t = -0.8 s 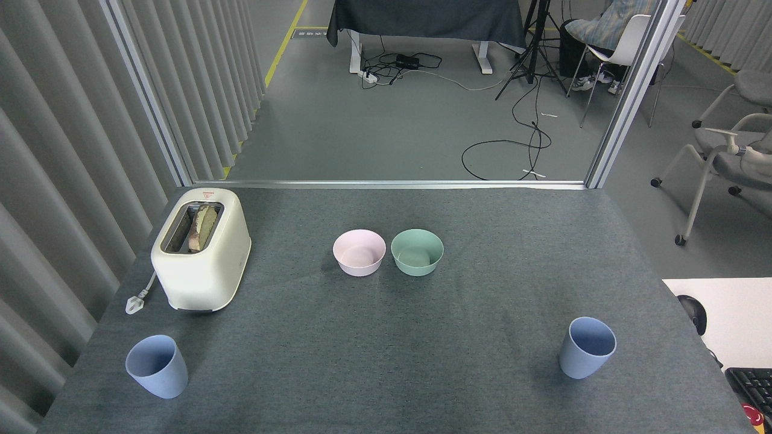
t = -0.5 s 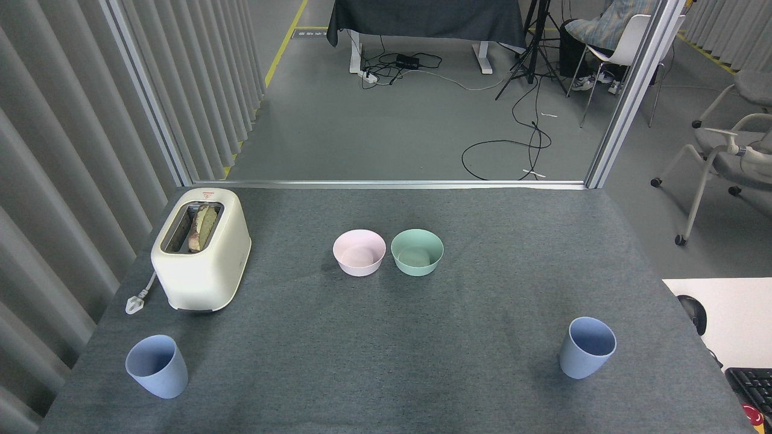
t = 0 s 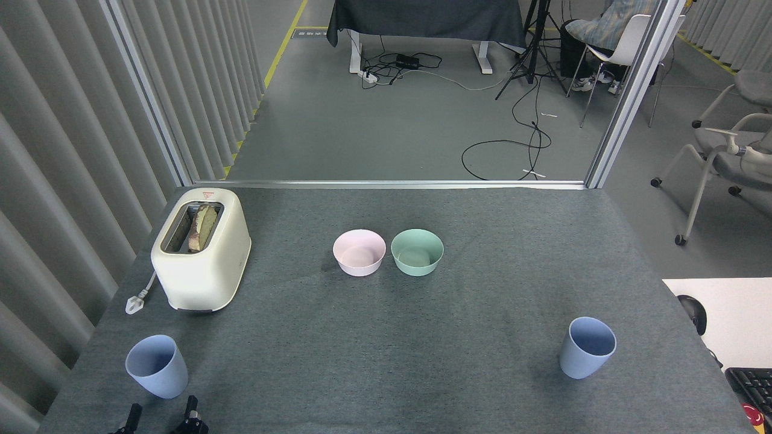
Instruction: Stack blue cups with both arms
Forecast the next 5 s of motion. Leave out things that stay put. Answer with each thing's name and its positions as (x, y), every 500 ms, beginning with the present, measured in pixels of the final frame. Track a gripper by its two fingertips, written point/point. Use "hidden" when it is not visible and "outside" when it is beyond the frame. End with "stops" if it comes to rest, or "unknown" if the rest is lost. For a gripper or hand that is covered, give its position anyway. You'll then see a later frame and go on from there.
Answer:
blue cup: (157, 366) (157, 366) (179, 364) (301, 391) (352, 400) (370, 403) stops
robot's left gripper: (135, 402)/(187, 394) (133, 370)/(184, 360) (162, 351)/(191, 348) (302, 373)/(330, 386) (358, 379)/(401, 410) (345, 392)/(387, 423) (289, 397)/(333, 424) (144, 381)/(196, 382) (128, 380)/(181, 378) (128, 384)/(181, 381) (128, 386)/(181, 384)
robot's right gripper: outside outside outside outside outside/(545, 433) outside/(544, 432) (604, 431)/(543, 428) (595, 407)/(539, 402) (628, 385)/(575, 375) (622, 351)/(572, 343) (592, 331)/(564, 327)

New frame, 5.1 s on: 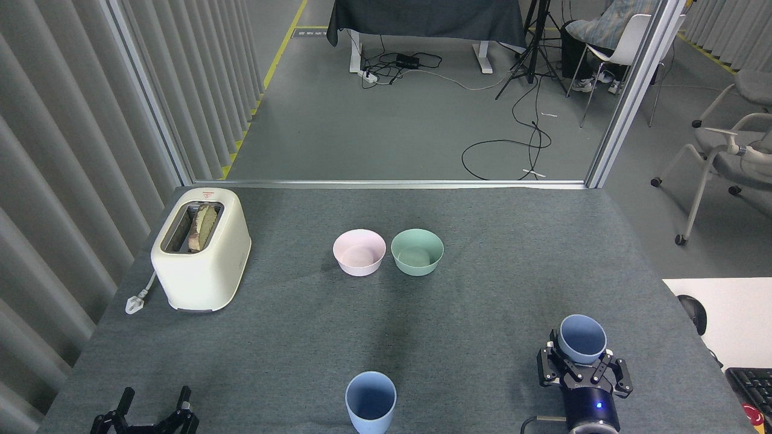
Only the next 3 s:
blue cup: (580, 344) (534, 337) (409, 363) (375, 385) (370, 388) stops
robot's right gripper: (591, 331)/(564, 328) (552, 315)/(527, 318) (403, 332)/(377, 346) (377, 357)/(352, 372) (375, 361)/(350, 376) (396, 357)/(343, 386) (492, 327)/(436, 337)

